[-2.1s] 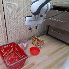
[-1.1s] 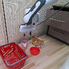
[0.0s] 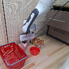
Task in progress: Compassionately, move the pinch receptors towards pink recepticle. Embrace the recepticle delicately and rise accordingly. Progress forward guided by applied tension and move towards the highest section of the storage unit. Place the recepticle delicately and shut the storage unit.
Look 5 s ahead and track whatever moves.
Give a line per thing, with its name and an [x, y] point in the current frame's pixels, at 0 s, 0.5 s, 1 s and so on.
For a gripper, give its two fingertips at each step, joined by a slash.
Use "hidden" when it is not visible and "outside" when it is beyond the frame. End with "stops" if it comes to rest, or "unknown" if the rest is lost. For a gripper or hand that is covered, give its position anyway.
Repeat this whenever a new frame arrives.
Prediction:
pink cup: [24, 45] [24, 45] [25, 43] [25, 39] [26, 34] [28, 28] [31, 21] [32, 13] [36, 5] [41, 0] [48, 0]
gripper: [30, 43]/[25, 44] [31, 43]/[25, 45] [28, 44]/[27, 44] [28, 40]/[28, 40] [29, 34]/[29, 34] [31, 27]/[31, 27] [34, 20]/[34, 20] [35, 13]/[35, 13] [40, 4]/[40, 4] outside outside

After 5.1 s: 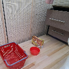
pink cup: [50, 0] [56, 0] [59, 2] [60, 4] [59, 6] hidden hidden hidden hidden hidden hidden
gripper: outside outside outside [65, 3]/[65, 3] [64, 5]/[63, 6] [65, 4]/[59, 5] [65, 2]/[58, 4] outside/[57, 1] outside outside/[57, 2] [60, 4]/[53, 8]

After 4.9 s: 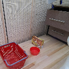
brown drawer with metal handle: [58, 19] [58, 19] [58, 19] [58, 19] [58, 19] [58, 19] [58, 19] [58, 19] [58, 19] [58, 19] [60, 18]
gripper: [61, 3]/[53, 7] [58, 5]/[51, 9] [57, 5]/[51, 10] [57, 4]/[51, 11] [55, 8]/[49, 14] [54, 12]/[50, 18] [55, 15]/[52, 22] [58, 18]/[56, 24] [58, 20]/[56, 23] [58, 20]/[58, 20] [61, 18]/[61, 19]

